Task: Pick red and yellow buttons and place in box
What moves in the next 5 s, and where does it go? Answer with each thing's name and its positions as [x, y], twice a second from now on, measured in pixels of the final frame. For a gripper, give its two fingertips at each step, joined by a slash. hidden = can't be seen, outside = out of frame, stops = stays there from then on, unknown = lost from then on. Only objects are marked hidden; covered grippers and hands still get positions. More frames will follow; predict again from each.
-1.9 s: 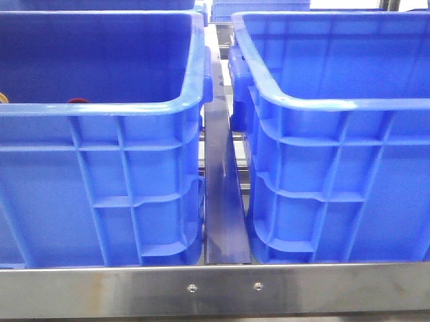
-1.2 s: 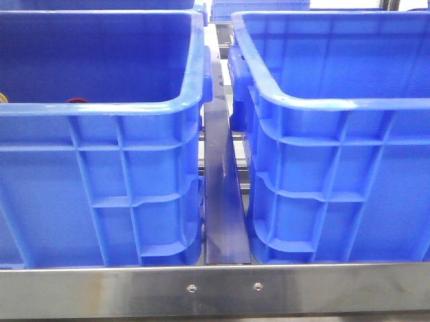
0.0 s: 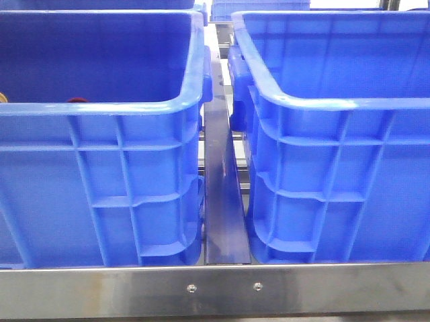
yellow push button: [1, 105] hidden hidden [1, 93] hidden [20, 21] [136, 16] [184, 32] stops
left gripper: outside outside [0, 117]/[7, 113] [0, 104]/[2, 99] outside [10, 30]/[32, 16] [127, 21]/[147, 9] [181, 32]/[205, 20] stops

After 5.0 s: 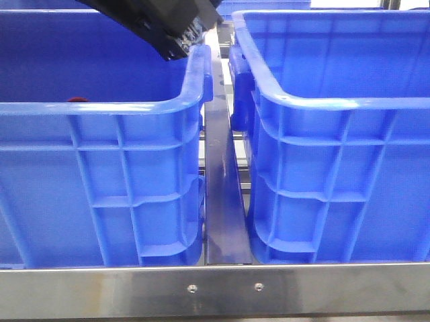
yellow push button: [184, 31] [184, 31] [184, 30] [184, 29] [183, 29] [218, 14] [301, 8] [345, 47] [354, 84] [358, 99] [359, 100]
left gripper: [181, 32]/[205, 19] [181, 32]/[205, 19] [181, 31]/[205, 19] [181, 30]/[205, 18] [164, 37]/[200, 23] [143, 50]/[193, 34] [138, 58]/[191, 39] [138, 58]/[191, 40] [139, 56]/[193, 38] [139, 55]/[193, 37] [125, 50]/[185, 33]
right gripper: outside outside outside [198, 0]/[214, 8] [197, 0]/[212, 9] outside [310, 0]/[332, 0] [335, 27]/[357, 30] [338, 71]/[365, 73] [331, 90]/[371, 92] outside

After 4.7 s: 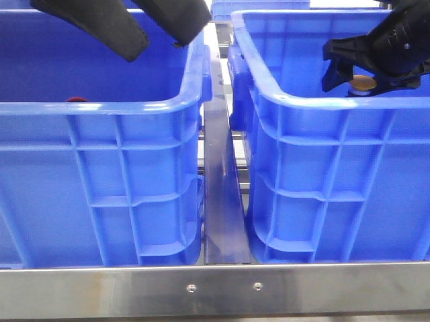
red push button: [78, 115] [78, 115] [78, 115] [78, 115] [78, 115] [79, 110] [82, 82] [86, 54] [118, 34] [191, 26] [206, 25]
left gripper: [139, 55]/[193, 37] [115, 46]/[179, 30] [77, 38]/[148, 24] [0, 44]/[74, 35] [9, 98]/[81, 80] [46, 115]/[114, 104] [59, 89]/[109, 76] [72, 63]/[104, 49] [112, 43]/[132, 29] [192, 32]/[211, 19] [208, 30]/[227, 17]

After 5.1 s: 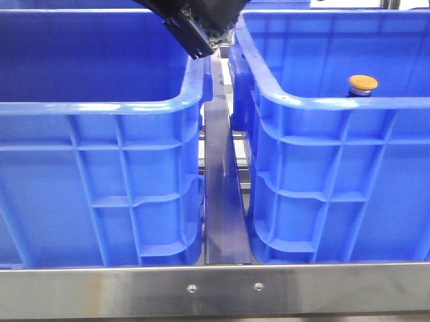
red push button: [206, 25] [265, 20] [323, 15] [382, 9] hidden [420, 99] stops
left gripper: [208, 30]/[227, 17] [202, 33]/[230, 18] [195, 37]/[233, 18] [188, 40]/[236, 19] [188, 40]/[237, 19] [188, 40]/[237, 19] [187, 33]/[235, 14] [185, 21]/[231, 6] [183, 12]/[228, 0] outside outside
right gripper: outside outside outside [380, 0]/[402, 0] [422, 59]/[429, 63] [420, 87]/[429, 90] [410, 86]/[429, 89] [404, 75]/[429, 78] [400, 66]/[429, 70] outside outside

